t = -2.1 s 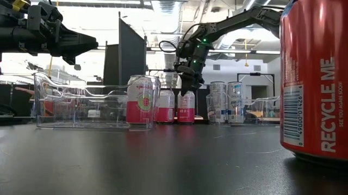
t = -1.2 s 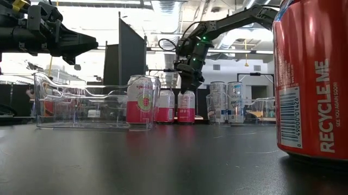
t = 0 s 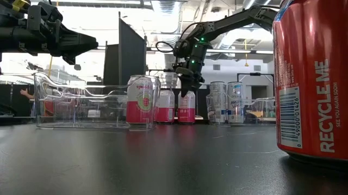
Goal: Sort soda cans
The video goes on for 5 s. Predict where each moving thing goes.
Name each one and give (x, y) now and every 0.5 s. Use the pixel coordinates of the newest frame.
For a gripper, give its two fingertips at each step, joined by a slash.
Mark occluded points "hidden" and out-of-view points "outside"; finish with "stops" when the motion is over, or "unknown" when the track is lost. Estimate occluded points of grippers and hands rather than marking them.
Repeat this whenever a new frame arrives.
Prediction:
pink and white soda can: (186, 107) (186, 107) (185, 107) (179, 106) (175, 105) (174, 105) (173, 101) (174, 79) (165, 48) (145, 36) (134, 49)
robot's right gripper: (183, 97)/(190, 98) (184, 97)/(190, 98) (184, 97)/(188, 98) (177, 94)/(180, 97) (173, 94)/(176, 98) (174, 105)/(177, 108) (176, 104)/(177, 106) (177, 80)/(179, 83) (168, 41)/(170, 46) (144, 28)/(144, 34) (139, 50)/(138, 56)

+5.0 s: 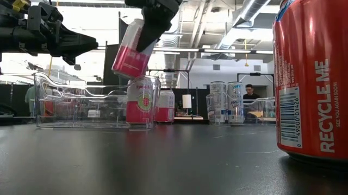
pink and white soda can: (134, 49) (141, 77) (141, 79) (141, 79) (142, 79) (142, 79) (144, 81) (148, 93) (150, 98) stops
clear plastic bin: (96, 103) (96, 103) (96, 103) (96, 103) (96, 103) (98, 103) (105, 103) stops
robot's left gripper: (97, 44)/(95, 41) (97, 50)/(95, 47) (103, 55)/(98, 49) (117, 66)/(112, 61) (120, 81)/(120, 81) (124, 86)/(124, 86) (130, 95)/(130, 95) (132, 92)/(131, 92) (130, 94)/(130, 94) (130, 93)/(130, 93) (126, 85)/(124, 83)
robot's right gripper: (139, 50)/(138, 56) (145, 77)/(142, 80) (146, 80)/(144, 84) (145, 80)/(145, 84) (145, 80)/(145, 84) (146, 79)/(145, 84) (143, 76)/(142, 82) (146, 76)/(145, 83) (148, 65)/(147, 71) (144, 40)/(143, 47) (153, 53)/(158, 57)

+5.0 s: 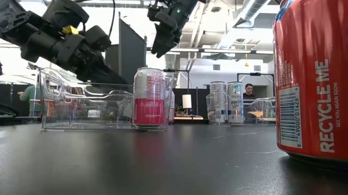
pink and white soda can: (165, 107) (165, 107) (165, 107) (165, 107) (165, 107) (165, 107) (165, 107) (165, 107) (165, 107) (165, 101) (155, 63)
robot's left gripper: (126, 85)/(124, 83) (127, 48)/(128, 42) (139, 49)/(144, 45) (147, 79)/(151, 77) (157, 80)/(157, 78) (162, 82)/(166, 80) (166, 94)/(171, 92) (167, 100)/(173, 99) (168, 109)/(174, 108) (168, 107)/(172, 105) (167, 63)/(170, 60)
robot's right gripper: (153, 53)/(158, 57) (156, 39)/(160, 44) (160, 12)/(163, 22) outside/(192, 11) (226, 12)/(226, 22) (228, 8)/(228, 19) (228, 5)/(228, 17) stops

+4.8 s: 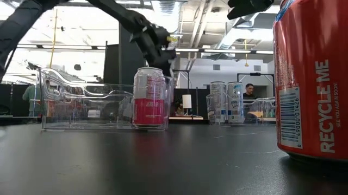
pink and white soda can: (164, 84) (141, 31) (119, 38) (116, 70) (120, 88) (123, 100) stops
robot's left gripper: (169, 85)/(172, 83) (148, 35)/(150, 29) (128, 45)/(128, 38) (124, 78)/(124, 75) (129, 90)/(129, 88) (133, 99)/(133, 99) (133, 100)/(133, 101) (132, 99)/(132, 100) (133, 82)/(133, 81) (126, 46)/(126, 39) (121, 25)/(117, 11)

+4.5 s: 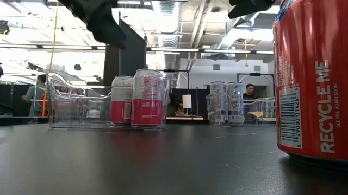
robot's left gripper: (126, 46)/(126, 39) (121, 25)/(117, 11) (136, 25)/(132, 13) (137, 34)/(131, 24) (136, 33)/(128, 24) (136, 33)/(127, 23) (136, 33)/(127, 23) (136, 33)/(127, 23) (136, 33)/(127, 23) (136, 34)/(126, 24) (140, 28)/(132, 16)
robot's right gripper: (229, 3)/(229, 16) (232, 8)/(232, 20) (271, 42)/(285, 46) (318, 61)/outside (335, 75)/outside (331, 81)/outside (326, 75)/outside (311, 75)/(342, 68) (311, 78)/(337, 69) (320, 77)/(333, 67) (291, 13)/(291, 20)

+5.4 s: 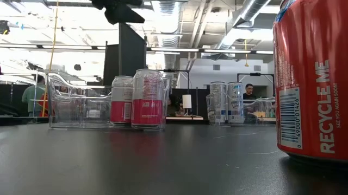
robot's left gripper: (145, 20)/(141, 5) (143, 23)/(147, 8) (142, 24)/(150, 10) (149, 33)/(158, 19) (152, 34)/(161, 21) (153, 33)/(160, 21) (154, 32)/(159, 22) (155, 31)/(158, 24) (154, 34)/(156, 28) (153, 34)/(156, 28) (154, 32)/(158, 25)
robot's right gripper: (329, 27)/(312, 43) outside/(340, 54) outside/(347, 58) outside/(347, 70) outside/(347, 77) outside/(339, 80) outside/(332, 89) outside/(336, 98) outside/(346, 104) outside (324, 84)/(314, 90)

